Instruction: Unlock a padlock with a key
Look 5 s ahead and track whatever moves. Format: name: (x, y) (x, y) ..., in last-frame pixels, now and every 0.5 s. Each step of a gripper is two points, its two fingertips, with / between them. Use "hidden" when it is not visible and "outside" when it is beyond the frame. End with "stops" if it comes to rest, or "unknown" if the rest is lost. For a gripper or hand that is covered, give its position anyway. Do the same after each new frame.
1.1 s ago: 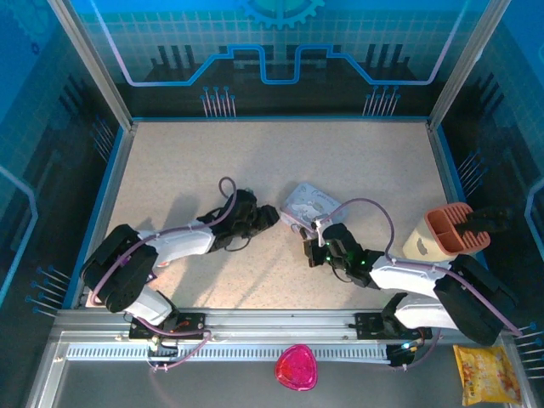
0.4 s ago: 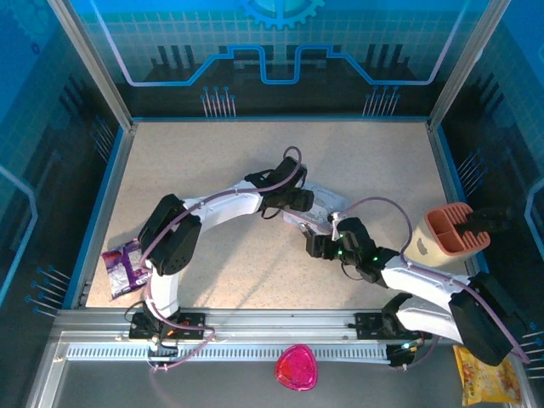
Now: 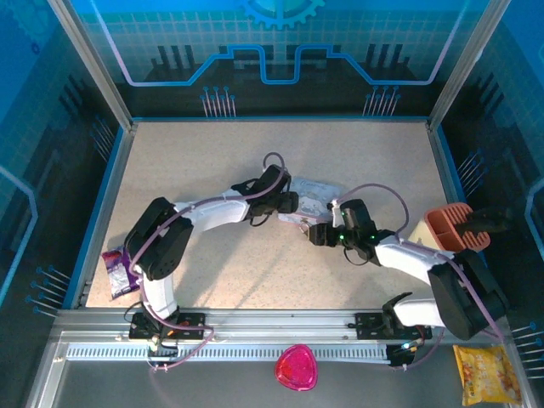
light blue tin box: (309, 203) (293, 204) (293, 204) (293, 205) (292, 205) (288, 203) (286, 202) stops
robot's left gripper: (277, 199)/(293, 201) (264, 207)/(280, 206) (264, 208)/(279, 207) (264, 208)/(279, 207) (264, 212)/(279, 209) (265, 216)/(280, 211) (265, 216)/(280, 211) (264, 219)/(279, 214) (261, 218)/(279, 215) (227, 217)/(251, 216) (200, 218)/(228, 220)
robot's right gripper: (312, 231)/(327, 231) (304, 229)/(316, 227) (300, 240)/(310, 236) (305, 236)/(309, 235) (301, 238)/(303, 238) (300, 231)/(302, 232) (299, 224)/(301, 225) (300, 218)/(301, 219) (307, 211)/(308, 212) (312, 207)/(314, 208) (310, 243)/(312, 242)

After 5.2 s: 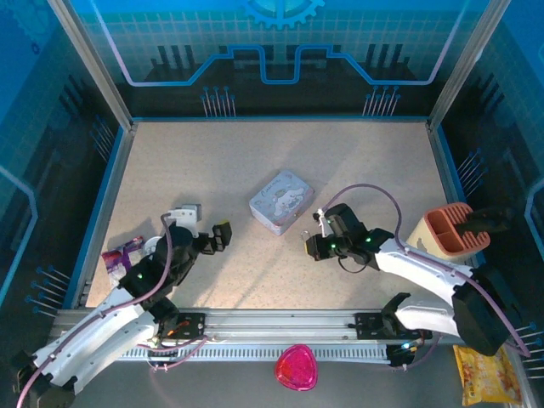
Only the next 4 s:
small black padlock with key: (309, 241) (308, 247) (307, 253) (304, 258) stops
robot's left gripper: (194, 218)/(224, 220) (196, 221)/(226, 224) (190, 222)/(221, 222) (177, 212)/(210, 209) (163, 196)/(196, 192) (171, 195)/(202, 194) (172, 187)/(201, 186) stops
robot's right gripper: (310, 246)/(312, 246) (311, 258)/(314, 257) (310, 249)/(323, 248) (313, 224)/(338, 219) (325, 198)/(356, 188) (348, 197)/(379, 192) (350, 194)/(380, 190) (357, 188)/(386, 188) (357, 188)/(386, 188)

